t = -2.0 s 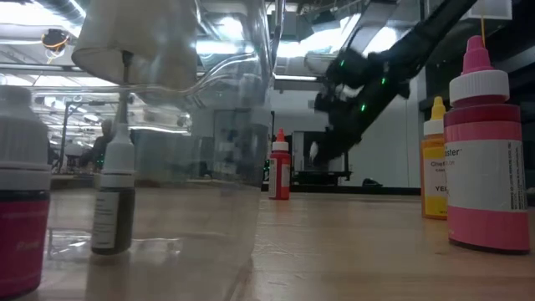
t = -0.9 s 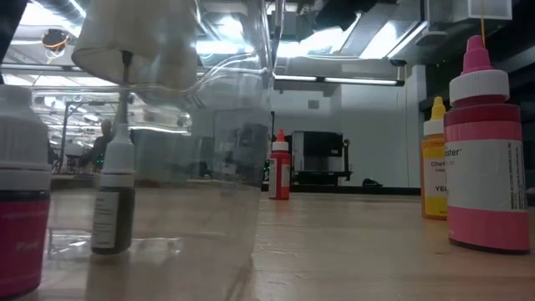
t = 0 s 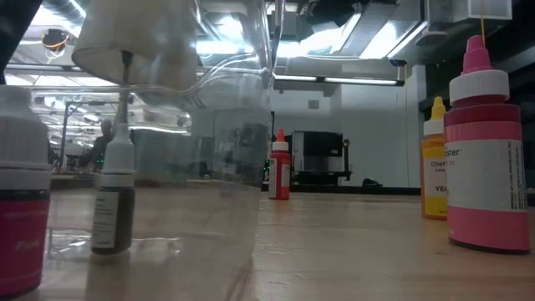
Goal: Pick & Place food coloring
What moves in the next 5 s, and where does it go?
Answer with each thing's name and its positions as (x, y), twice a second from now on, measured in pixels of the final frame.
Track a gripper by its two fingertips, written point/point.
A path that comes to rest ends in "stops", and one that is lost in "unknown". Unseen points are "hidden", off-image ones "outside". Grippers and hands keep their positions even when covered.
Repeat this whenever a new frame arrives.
robot's left gripper: outside (312, 2)/outside outside (312, 6)/outside (313, 9)/(319, 3) (313, 9)/(319, 4) (313, 3)/outside (314, 2)/outside (312, 3)/outside outside outside
robot's right gripper: (313, 17)/(310, 22) (313, 17)/(310, 22) (311, 16)/(309, 21) (312, 17)/(309, 22) (312, 17)/(310, 22) (312, 17)/(310, 22) (312, 15)/(309, 20) (311, 14)/(308, 19) outside/(308, 6) outside outside

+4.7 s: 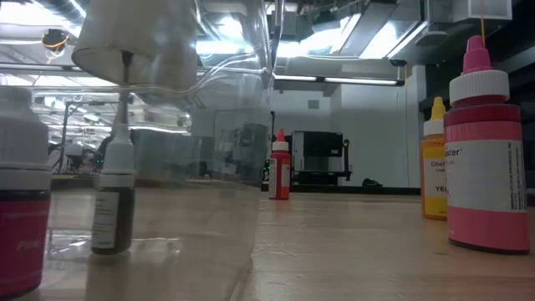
small dark bottle with white label: hidden hidden hidden (35, 61) (60, 80) (72, 120) (72, 164) (60, 190) (52, 187) stops
robot's left gripper: outside outside outside (87, 36)/(98, 28) (75, 64)/(87, 59) (108, 105)/(120, 103) (94, 157)/(107, 158) (66, 178)/(81, 182) (55, 176)/(84, 186) (67, 172)/(96, 181) (69, 172)/(100, 180)

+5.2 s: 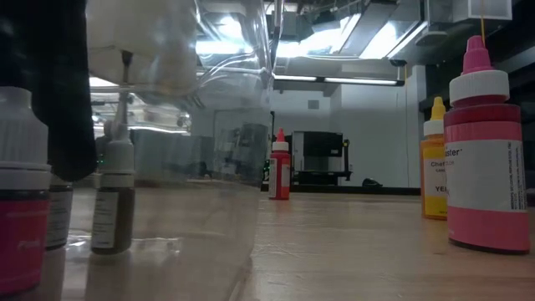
red food coloring bottle: (279, 167) (279, 167) (279, 167) (279, 167) (279, 167) (279, 167) (279, 167) (279, 167) (275, 156) (269, 140) (270, 143)
robot's left gripper: (64, 181)/(96, 188) (69, 180)/(100, 188) (48, 115)/(84, 110) outside outside outside outside outside stops
robot's right gripper: outside outside outside outside outside/(333, 1) (297, 74)/(292, 88) (276, 138)/(282, 148) (278, 153)/(283, 160) (275, 151)/(278, 155) (262, 100)/(263, 106) (282, 153)/(281, 155)

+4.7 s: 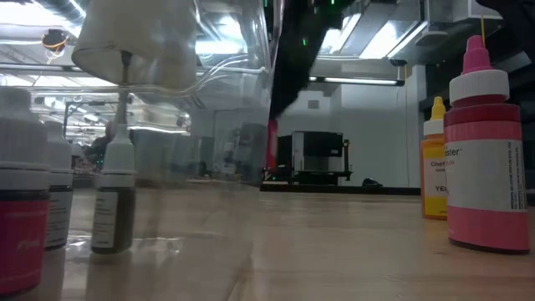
red food coloring bottle: (267, 135) (273, 148) (279, 161) (279, 166) (280, 165) (281, 165) (281, 166) (282, 163) hidden hidden hidden
robot's right gripper: (268, 119)/(267, 122) (282, 154)/(280, 157) (285, 133)/(280, 139) (285, 149)/(279, 153) (278, 153)/(273, 156) (284, 154)/(278, 158) (285, 160)/(279, 163) (281, 159)/(277, 161) (276, 99)/(270, 105) outside outside

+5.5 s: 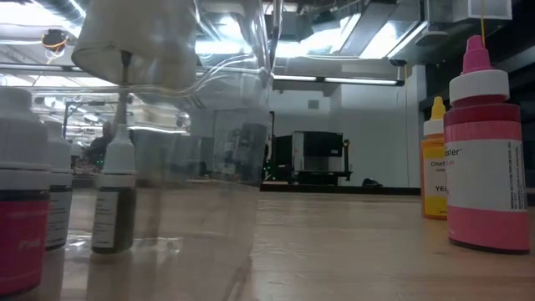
red food coloring bottle: hidden (202, 2) (185, 10) (200, 28) (197, 59) (178, 105) (172, 128) stops
small dark bottle with white label: (52, 187) (52, 187) (52, 187) (49, 187) (72, 188) (89, 189) stops
clear plastic container: (134, 149) (134, 149) (134, 149) (133, 149) (141, 149) (147, 149) stops
small bottle with pink label: (12, 196) (12, 196) (12, 196) (9, 196) (28, 199) (36, 201) (31, 201) stops
small olive bottle with white cap: (115, 191) (115, 191) (115, 191) (120, 191) (144, 191) hidden hidden hidden hidden hidden hidden
robot's left gripper: outside outside outside outside outside outside outside outside outside (200, 4)/(203, 5) (224, 100)/(235, 98)
robot's right gripper: outside outside outside outside (250, 0)/(181, 21) (251, 3)/(172, 25) (245, 7)/(178, 22) outside outside (340, 37)/(332, 41) (349, 18)/(344, 22)

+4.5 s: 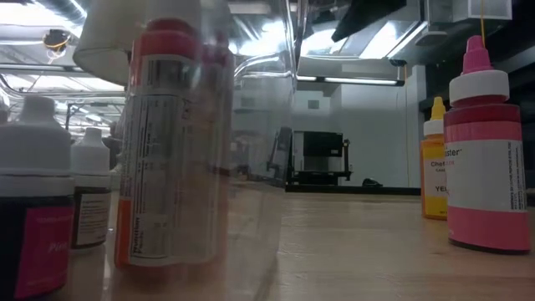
robot's left gripper: (200, 4)/(203, 5) (224, 100)/(235, 98) (230, 143)/(245, 138) (229, 167)/(243, 164) (233, 164)/(240, 162) (252, 118)/(258, 112) outside outside outside outside (19, 49)/outside
robot's right gripper: (340, 37)/(332, 41) (349, 18)/(344, 22) (344, 33)/(340, 37) (343, 35)/(339, 39) (341, 33)/(338, 38) (341, 33)/(338, 38) (337, 28)/(334, 33) (329, 23)/(328, 30) (329, 16)/(327, 25) stops

